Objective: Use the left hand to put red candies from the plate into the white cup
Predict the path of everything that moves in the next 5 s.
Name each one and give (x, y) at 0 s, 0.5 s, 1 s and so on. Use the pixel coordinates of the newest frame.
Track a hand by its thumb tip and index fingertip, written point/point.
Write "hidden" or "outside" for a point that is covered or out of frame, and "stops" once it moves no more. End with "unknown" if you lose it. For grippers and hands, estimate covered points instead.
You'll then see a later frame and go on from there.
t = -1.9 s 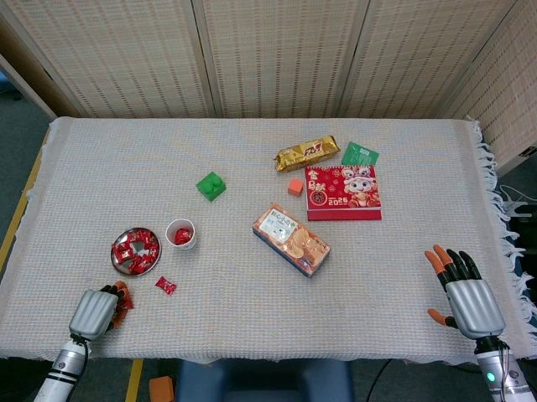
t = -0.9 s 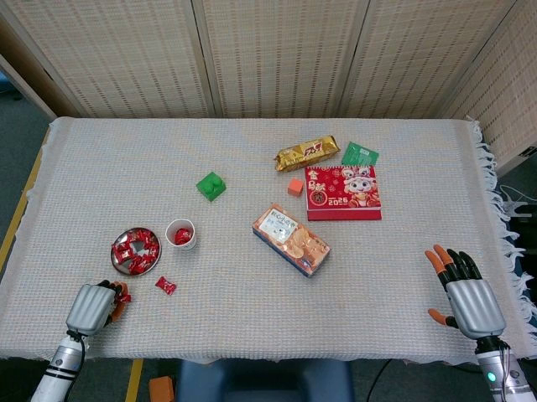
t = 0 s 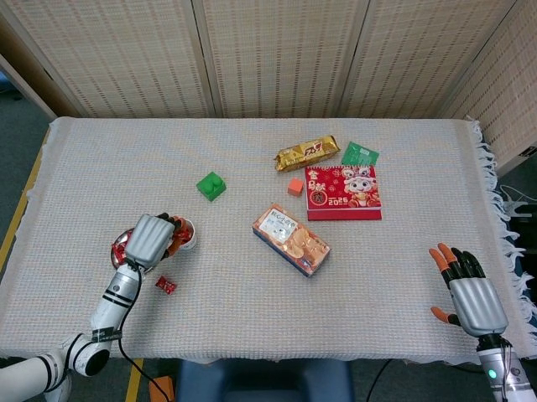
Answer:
red wrapped candy: (182, 234) (189, 234) (207, 246) (209, 248) (209, 247) (209, 248) (212, 250) (214, 256) (211, 260) (181, 232) (183, 234)
left robot hand: (180, 240)/(183, 227) (185, 236)/(189, 226) (188, 235)/(195, 222) (203, 265)/(217, 244) (209, 264)/(223, 247) (210, 256)/(221, 243) (211, 255)/(216, 245) (212, 259)/(218, 249) (209, 262)/(215, 250) (180, 239)/(182, 226) (177, 242)/(183, 226)
right robot hand: (431, 308)/(430, 250) (433, 308)/(431, 249) (433, 308)/(432, 249) (431, 312)/(428, 252) (432, 318)/(429, 258) stops

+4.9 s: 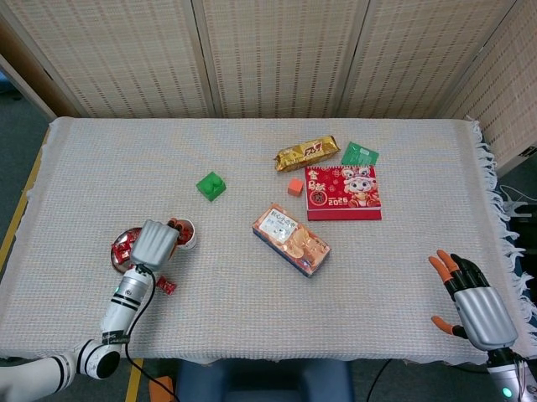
red wrapped candy: (166, 286) (166, 286) (166, 286) (166, 286) (166, 287) (166, 287) (162, 289) (158, 274) (182, 240) (180, 234) (178, 234)
left robot hand: (177, 239)/(180, 227) (178, 253)/(193, 220) (168, 292)/(185, 264) (164, 304)/(180, 280) (165, 299)/(176, 280) (164, 296)/(173, 281) (160, 294)/(167, 280) (157, 280)/(162, 266) (179, 245)/(185, 230) (174, 241)/(186, 215) (145, 266)/(156, 237)

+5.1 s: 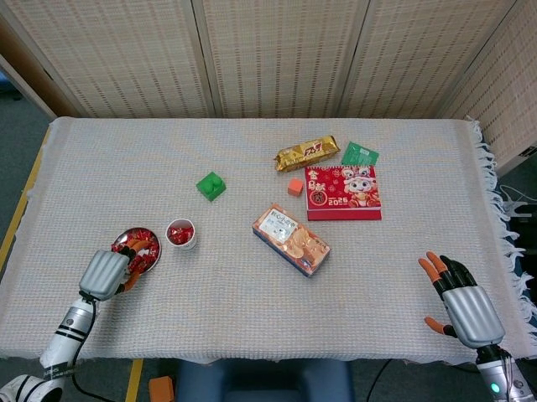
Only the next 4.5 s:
red wrapped candy: (136, 264) (136, 264) (137, 261) (136, 259) (137, 258) (140, 245) (166, 230) (175, 227) stops
left robot hand: (138, 272)/(149, 243) (143, 265)/(149, 246) (139, 265)/(144, 249) (138, 265)/(140, 249) (140, 264)/(141, 248) (143, 251)/(145, 237) (167, 235)/(171, 220) (175, 231)/(181, 212) (168, 241)/(180, 205) (130, 281)/(137, 238)

